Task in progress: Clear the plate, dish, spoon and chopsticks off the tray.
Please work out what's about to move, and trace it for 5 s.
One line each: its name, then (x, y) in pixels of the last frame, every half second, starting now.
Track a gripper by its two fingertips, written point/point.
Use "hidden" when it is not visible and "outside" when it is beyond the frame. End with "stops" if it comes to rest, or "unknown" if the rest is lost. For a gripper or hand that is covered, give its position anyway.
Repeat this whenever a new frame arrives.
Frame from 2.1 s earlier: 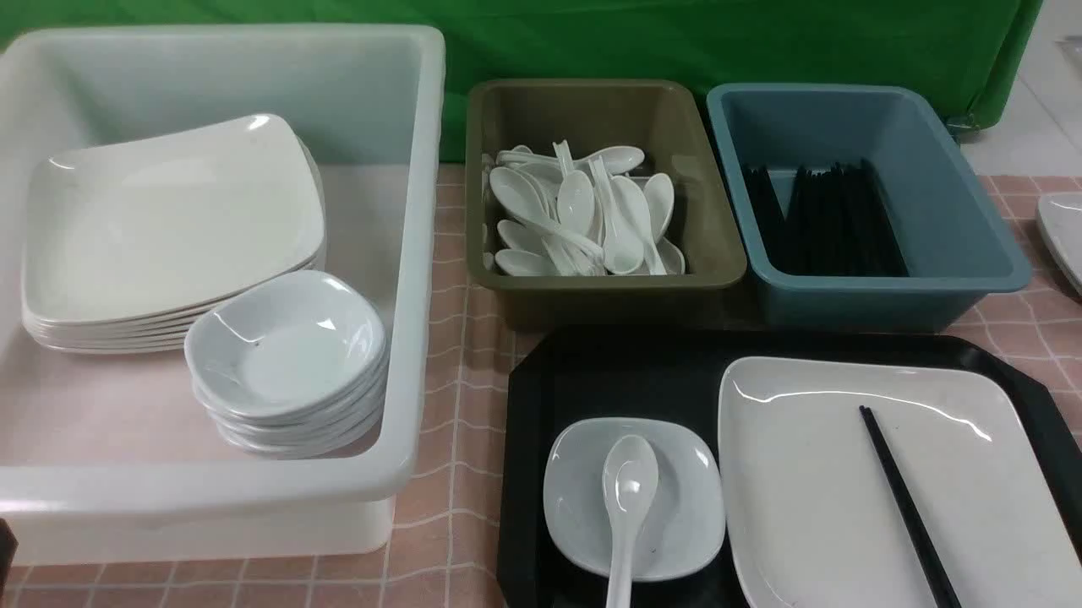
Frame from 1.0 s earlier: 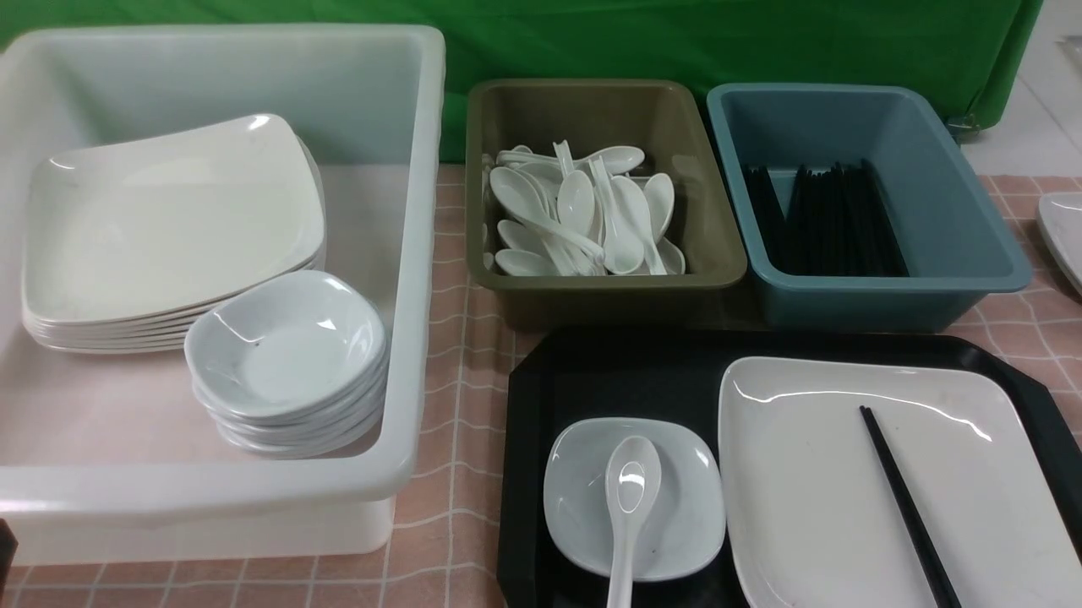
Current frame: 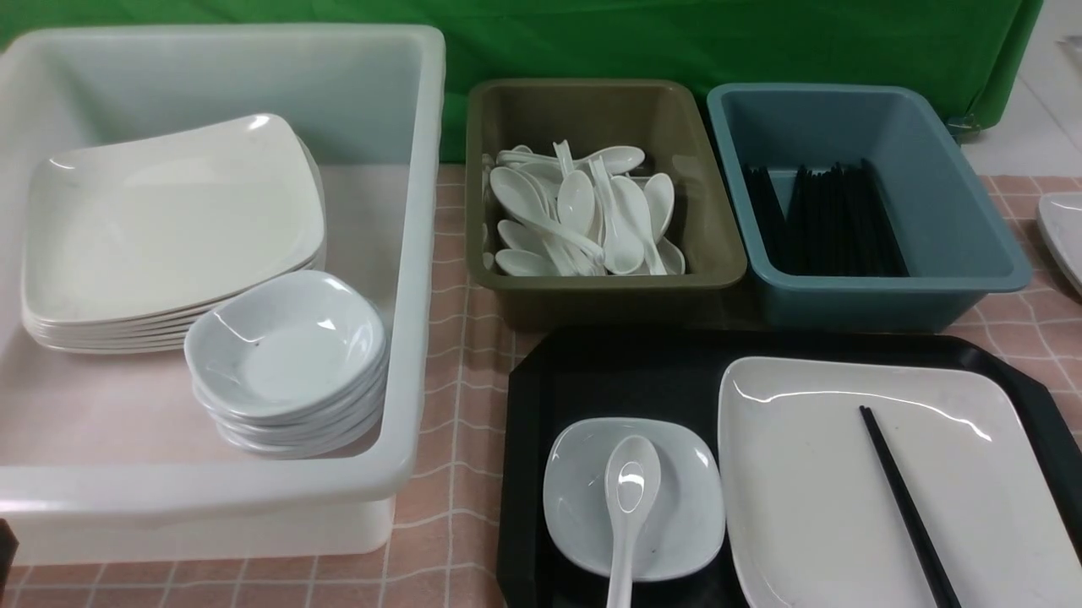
black chopsticks: (910, 512) (910, 512) (910, 512) (900, 457) (876, 320) (853, 183) (846, 127) (864, 191) (871, 216) stops
robot's left gripper: outside outside outside outside outside outside outside outside outside (36, 511)/(36, 508) outside
robot's right gripper: outside outside (954, 548)/(1022, 545) (924, 568)/(975, 565) (975, 496)/(1000, 492) (895, 75)/(918, 73) (814, 162)/(845, 160) (949, 169)/(953, 169) outside outside outside

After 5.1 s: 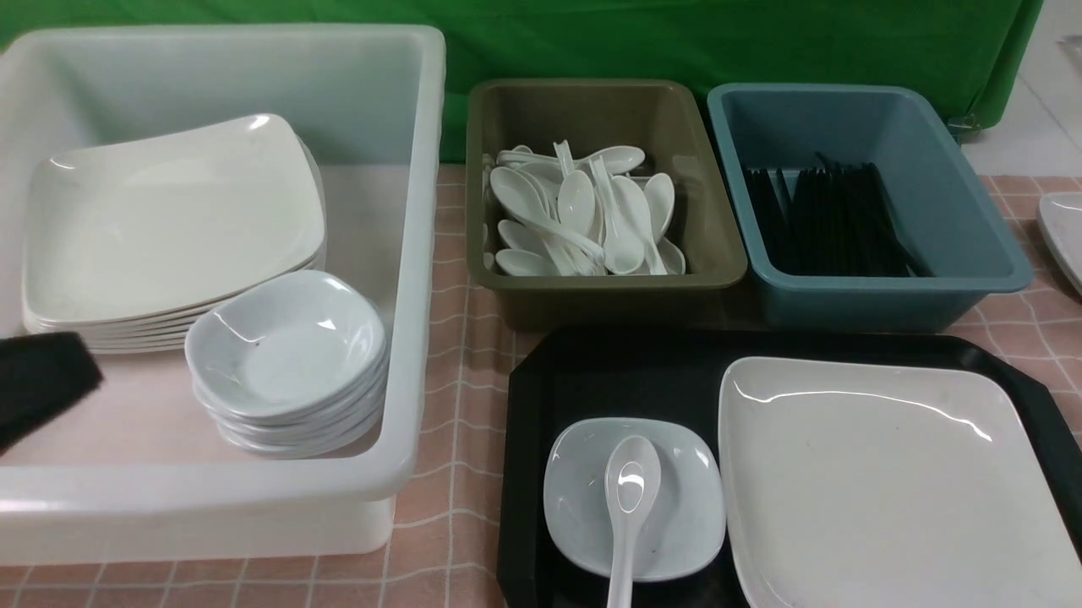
white spoon: (629, 510) (629, 510) (629, 510) (629, 510) (629, 510) (636, 513) (675, 139) (600, 135) (613, 199) (612, 199) hidden
robot's left gripper: (66, 367)/(70, 364) (447, 484)/(452, 484) (641, 544)/(648, 546) (596, 497)/(654, 511) (601, 511)/(663, 526) (624, 491)/(663, 501) (650, 86)/(690, 80) (579, 97)/(613, 85) (550, 85)/(596, 76) (604, 167)/(606, 167) (623, 391)/(662, 415)

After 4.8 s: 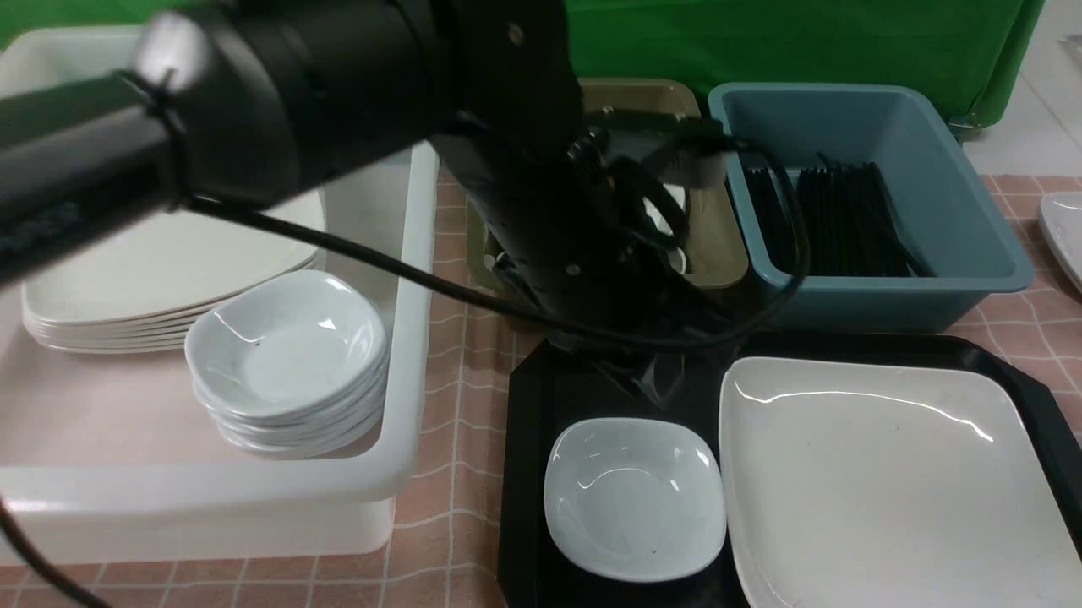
small white dish: (634, 498) (634, 498) (634, 496) (617, 395) (590, 228) (473, 57) (264, 258) (274, 328) (281, 334) stops
robot's left gripper: (644, 377)/(665, 385) (596, 393)/(627, 439) (597, 400)/(612, 447) (591, 440)/(597, 460) (620, 288)/(621, 291) outside (181, 254)/(184, 253) (194, 336)/(199, 332) (189, 413)/(242, 378) (322, 314)/(344, 303) (736, 541)/(769, 544)

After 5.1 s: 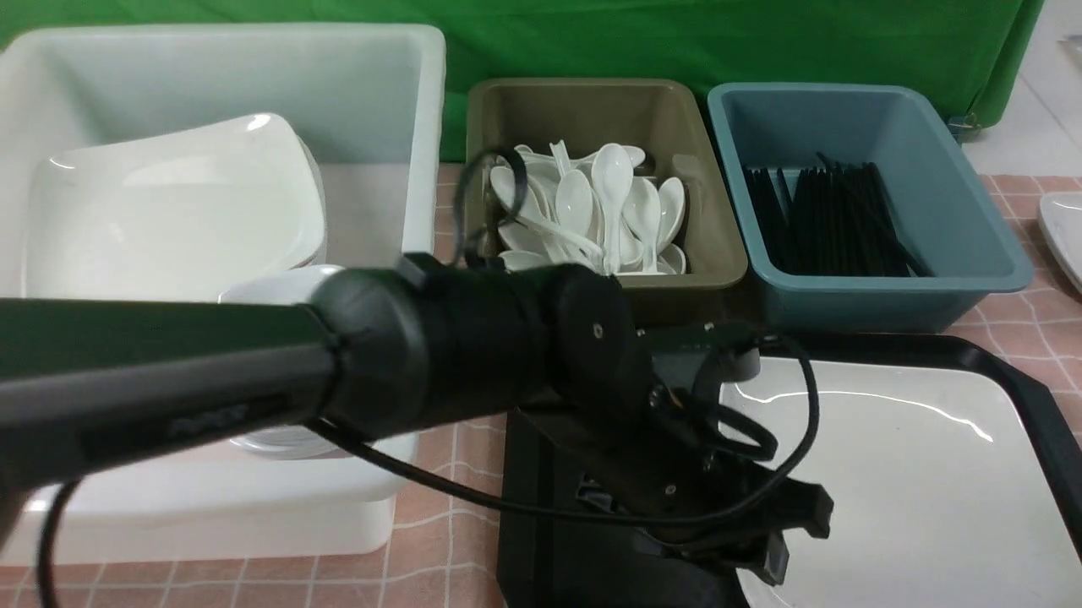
large white square plate: (894, 490) (896, 489) (902, 483) (882, 382) (720, 188) (375, 153) (148, 141) (157, 173) (165, 206) (167, 215) (167, 215)
robot's left gripper: (733, 551)/(777, 556) (739, 565)/(814, 560) (765, 555)/(780, 552) (750, 424)/(754, 423) (469, 33)/(473, 29) outside (9, 184)/(11, 181) (13, 225)/(19, 219) outside/(21, 243) (104, 83)/(104, 83) (294, 127)/(294, 127)

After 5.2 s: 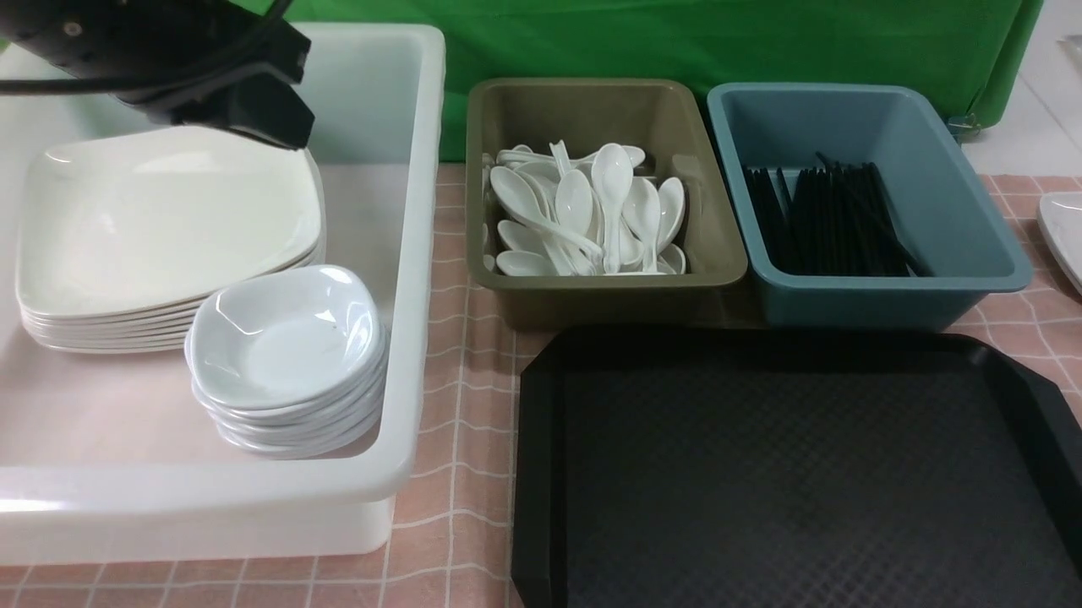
robot's left gripper: (298, 131)/(299, 131) (298, 141)/(299, 141) (299, 168)/(300, 168) (308, 215)/(309, 215) (263, 205)/(264, 205) (174, 395)/(176, 395) (88, 399)/(89, 399) (22, 451)/(24, 451) (8, 541)/(10, 541) (15, 542)/(17, 542) (25, 542)/(27, 542)

